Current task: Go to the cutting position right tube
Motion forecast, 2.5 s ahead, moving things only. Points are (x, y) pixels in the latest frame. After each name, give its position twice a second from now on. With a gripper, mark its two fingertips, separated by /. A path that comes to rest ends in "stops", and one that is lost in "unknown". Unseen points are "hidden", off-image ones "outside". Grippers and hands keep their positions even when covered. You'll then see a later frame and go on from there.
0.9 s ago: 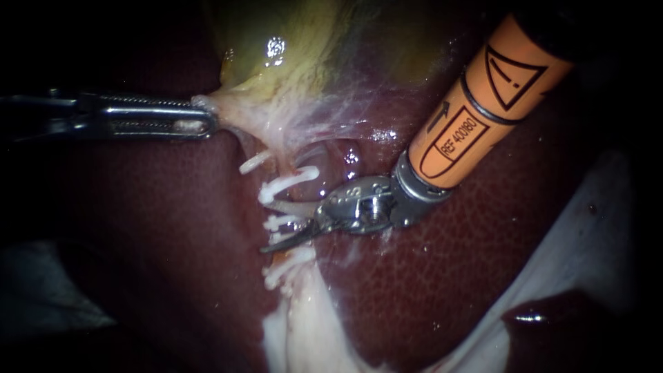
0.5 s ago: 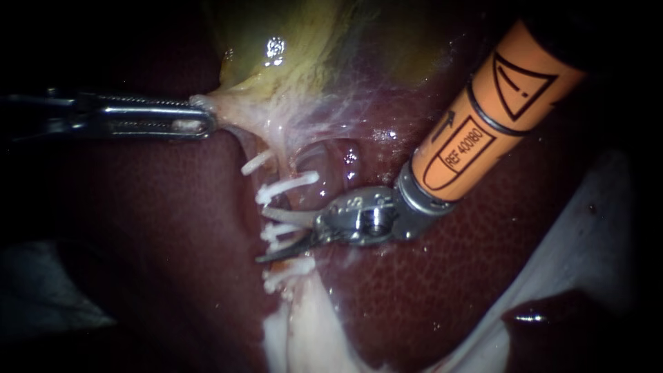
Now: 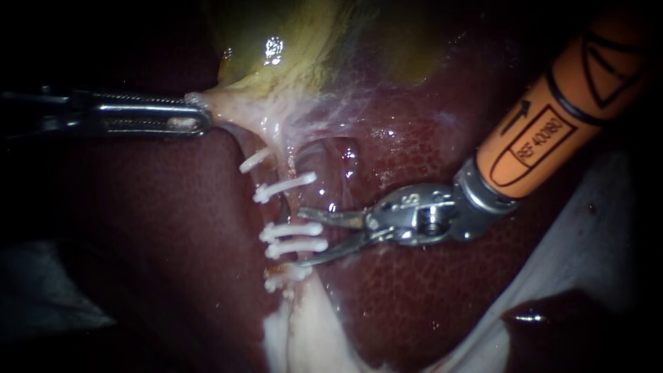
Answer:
right gripper: (297, 212)/(293, 264) (302, 201)/(302, 247) (288, 204)/(293, 248) (254, 209)/(262, 255) (220, 200)/(224, 245) (215, 202)/(219, 246)

